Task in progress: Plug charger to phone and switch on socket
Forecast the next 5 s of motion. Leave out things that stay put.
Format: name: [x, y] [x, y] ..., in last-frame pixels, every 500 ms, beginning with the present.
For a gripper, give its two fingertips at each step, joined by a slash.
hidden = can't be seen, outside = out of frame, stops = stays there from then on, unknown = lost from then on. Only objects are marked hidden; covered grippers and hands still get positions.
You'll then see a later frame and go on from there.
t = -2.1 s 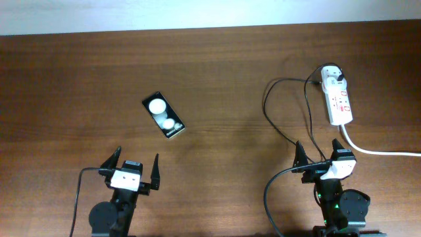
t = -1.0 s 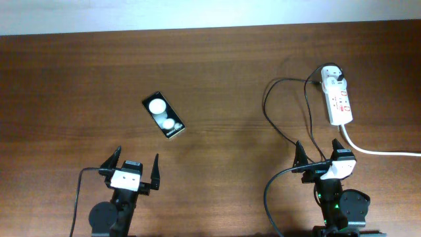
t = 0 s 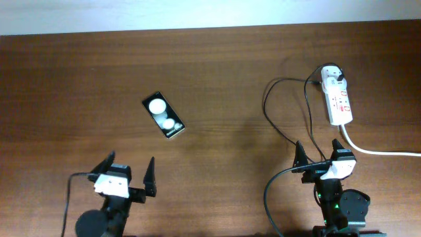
robot's left gripper: [116, 152]/[153, 158] [112, 152]/[150, 157] [108, 153]/[147, 158] [113, 155]/[150, 160] [108, 153]/[147, 157] [113, 142]/[150, 147] [121, 148]/[155, 147] [131, 143]/[165, 141] [135, 136]/[169, 133] [135, 136]/[169, 131] [136, 136]/[169, 129]

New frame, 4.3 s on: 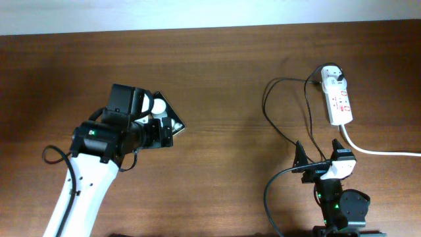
robot's left gripper: [135, 135]/[169, 132] [136, 138]/[170, 132] [138, 118]/[171, 107] [141, 108]/[173, 97] [146, 106]/[176, 94] [144, 120]/[173, 108] [136, 124]/[163, 110] [133, 124]/[160, 109] [135, 130]/[161, 116] [135, 134]/[161, 120] [136, 143]/[162, 129]

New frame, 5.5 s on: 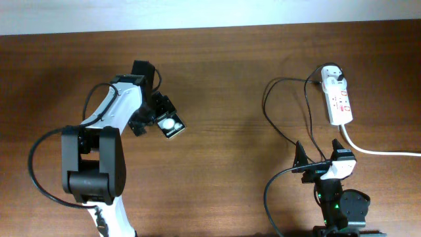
black smartphone: [163, 115] [163, 115] [163, 115] [162, 117] [160, 117] [160, 117] [160, 118] [159, 121] [160, 123] [166, 129] [176, 136]
robot's left gripper: [146, 133]/[171, 118] [155, 122]/[180, 108] [154, 128]/[179, 115] [154, 130]/[179, 116] [151, 124]/[174, 109] [149, 122]/[172, 108] [149, 123]/[168, 111] [152, 128]/[170, 117] [146, 125]/[165, 112] [155, 134]/[175, 121] [162, 151]/[183, 139]

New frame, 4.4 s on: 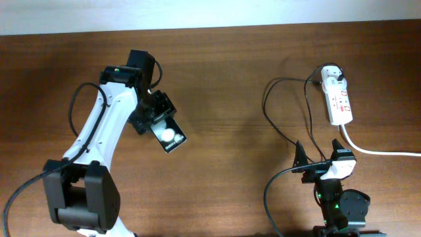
black smartphone: [164, 128] [173, 134] [183, 141] [190, 146] [191, 143] [190, 138] [185, 126] [184, 122] [190, 120] [195, 118] [196, 117]
robot's left gripper: [152, 129]/[171, 116] [161, 147]/[182, 135] [176, 152]/[195, 138] [183, 150]/[200, 135] [183, 150]/[201, 135] [185, 141]/[202, 127] [180, 124]/[197, 113] [173, 124]/[191, 111] [186, 125]/[201, 109] [187, 123]/[202, 106] [191, 123]/[204, 105]
robot's right gripper: [299, 142]/[333, 140] [299, 142]/[333, 140] [299, 142]/[333, 140] [299, 142]/[333, 140] [299, 142]/[333, 140] [299, 142]/[333, 140] [299, 142]/[333, 140] [297, 141]/[331, 139] [267, 168]/[271, 164] [264, 144]/[276, 142] [202, 131]/[220, 124]

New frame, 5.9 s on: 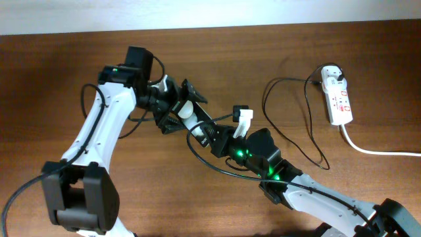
black smartphone: [193, 119] [194, 127] [197, 139] [189, 140] [172, 143] [180, 168] [198, 142] [197, 146] stops
black charger cable: [304, 117] [304, 117] [304, 117] [304, 117] [304, 117] [304, 117] [304, 117] [294, 132] stops
robot's left gripper: [188, 125]/[206, 101] [86, 188]/[126, 179] [163, 149]/[171, 131] [179, 151]/[179, 125] [177, 139]/[177, 137] [185, 169]/[185, 168] [204, 138]/[204, 138] [203, 144]/[203, 144] stops
robot's right gripper: [203, 125]/[203, 125] [198, 131]/[198, 131] [209, 146]/[209, 146] [188, 151]/[188, 151] [183, 148]/[186, 160] [210, 167]/[228, 189] [257, 113]/[281, 132] [251, 127]/[252, 127] [263, 108]/[285, 126] [268, 96]/[269, 97] [260, 101]/[278, 104]

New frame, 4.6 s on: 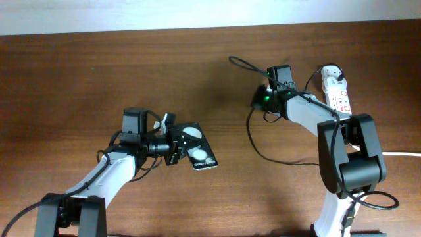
black smartphone: [196, 145] [195, 145] [195, 145] [195, 145] [197, 129] [203, 118] [206, 118] [205, 120] [204, 120] [203, 117] [202, 108]
black charger cable: [293, 128] [293, 132] [295, 134] [295, 134] [304, 140] [298, 152] [289, 158] [288, 158] [287, 158] [286, 156] [285, 152]
robot's left gripper: [202, 143]/[203, 143] [202, 143]/[202, 142] [201, 142]/[202, 142] [201, 142]/[202, 142] [202, 141]/[202, 140] [214, 115]/[214, 115] [215, 117]/[215, 117] [213, 118]/[213, 117] [212, 117]/[212, 117] [212, 118]/[212, 117] [219, 125]/[219, 125]
robot's right gripper: [258, 100]/[259, 100] [256, 95]/[274, 100] [244, 108]/[259, 112] [253, 109]/[258, 111] [250, 113]/[250, 113] [237, 175]/[237, 175] [223, 173]/[223, 173] [221, 170]/[221, 170] [219, 169]/[219, 169] [215, 163]/[215, 163] [212, 158]/[226, 153]

